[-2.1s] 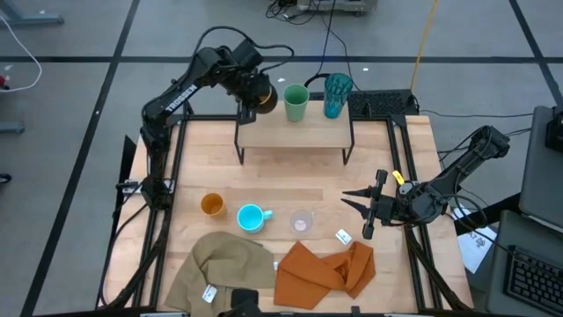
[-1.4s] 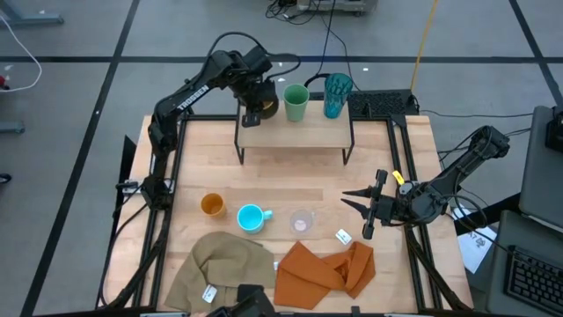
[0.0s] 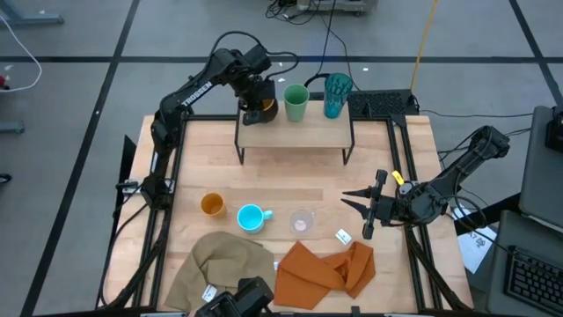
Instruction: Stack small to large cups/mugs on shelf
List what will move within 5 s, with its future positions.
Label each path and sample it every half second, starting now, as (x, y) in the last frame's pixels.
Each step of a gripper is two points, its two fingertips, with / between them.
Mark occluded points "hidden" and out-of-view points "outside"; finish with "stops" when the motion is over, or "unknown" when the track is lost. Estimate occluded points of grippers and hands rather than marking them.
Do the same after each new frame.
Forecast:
robot's left gripper: (264, 114)/(264, 115) (264, 113)/(264, 115) (264, 111)/(264, 113) (265, 110)/(265, 112) (265, 109)/(265, 111) (265, 110)/(265, 112) (265, 108)/(265, 110) (265, 108)/(265, 110) (263, 104)/(265, 114) stops

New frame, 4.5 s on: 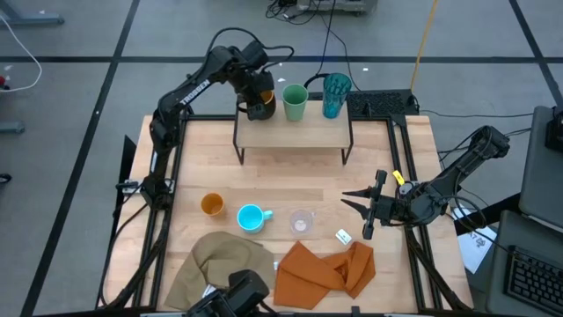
robot's left gripper: (262, 102)/(264, 113) (261, 101)/(263, 112) (257, 96)/(260, 109) (234, 112)/(234, 129) (198, 137)/(199, 156) (191, 161)/(193, 176) (213, 175)/(215, 191) (219, 175)/(221, 191) (221, 173)/(223, 190) (222, 170)/(223, 187) (222, 165)/(224, 183)

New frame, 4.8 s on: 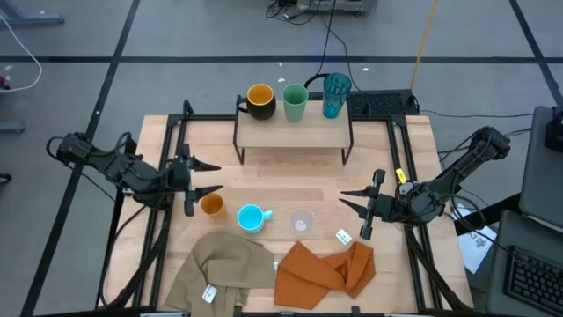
robot's left gripper: (222, 168)/(224, 186) (222, 164)/(224, 181) (221, 161)/(224, 178) (223, 154)/(228, 171) (226, 177)/(226, 182) (225, 183)/(225, 187) (220, 186)/(220, 192) (216, 193)/(215, 209) (214, 206)/(215, 217) stops

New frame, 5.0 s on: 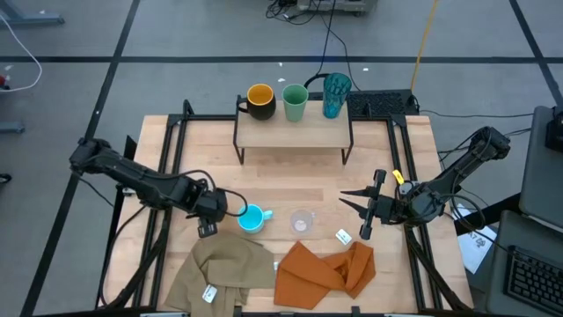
small orange cup: hidden hidden hidden hidden hidden (236, 176) hidden hidden (277, 170) (276, 179) (278, 180)
robot's left gripper: (212, 206)/(215, 218) (213, 207)/(215, 218) (212, 215)/(212, 217) (210, 216)/(210, 216) (220, 198)/(220, 198) (248, 173)/(248, 173) (269, 157)/(269, 157) (268, 156)/(268, 156) (269, 177)/(269, 177) (267, 186)/(267, 187) (268, 188)/(268, 188)
robot's right gripper: (339, 197)/(341, 192) (339, 197)/(341, 192) (339, 198)/(341, 192) (339, 198)/(341, 192) (339, 198)/(341, 192) (339, 198)/(341, 192) (354, 184)/(357, 179) (358, 184)/(360, 179) (329, 186)/(334, 168) (304, 190)/(306, 170) (288, 192)/(288, 173)

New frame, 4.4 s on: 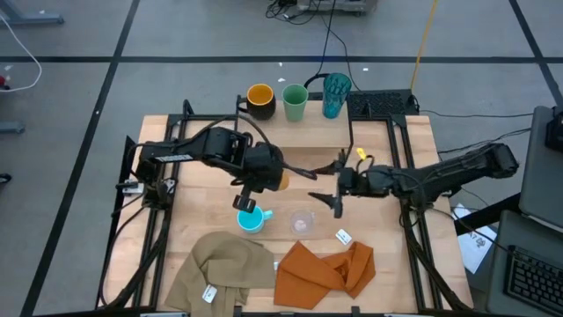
robot's right gripper: (307, 191)/(310, 171) (292, 193)/(291, 173) (288, 190)/(286, 171) (281, 195)/(278, 176) (278, 199)/(274, 180) stops

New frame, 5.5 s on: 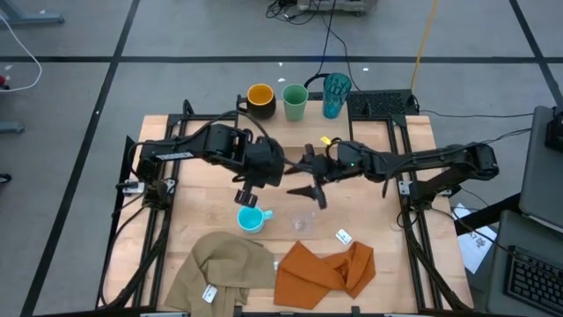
small orange cup: hidden hidden hidden (286, 171) (286, 172) (287, 171) (287, 169) (290, 164) (294, 157) (316, 139) (327, 129)
robot's left gripper: (269, 176)/(269, 177) (269, 177)/(269, 177) (279, 178)/(279, 178) (286, 181)/(286, 181) (283, 181)/(283, 182) (284, 181)/(284, 182) (285, 177)/(284, 180) (283, 161)/(280, 174) (243, 141)/(243, 157) (189, 150)/(191, 167) (194, 172)/(197, 186)
robot's right gripper: (287, 192)/(284, 175) (287, 193)/(285, 167) (285, 185)/(285, 159) (279, 188)/(277, 163) (280, 189)/(278, 164) (280, 184)/(278, 166) (279, 184)/(278, 166) (279, 181)/(278, 162) (282, 174)/(283, 154) (305, 145)/(312, 127) (314, 135)/(325, 121)

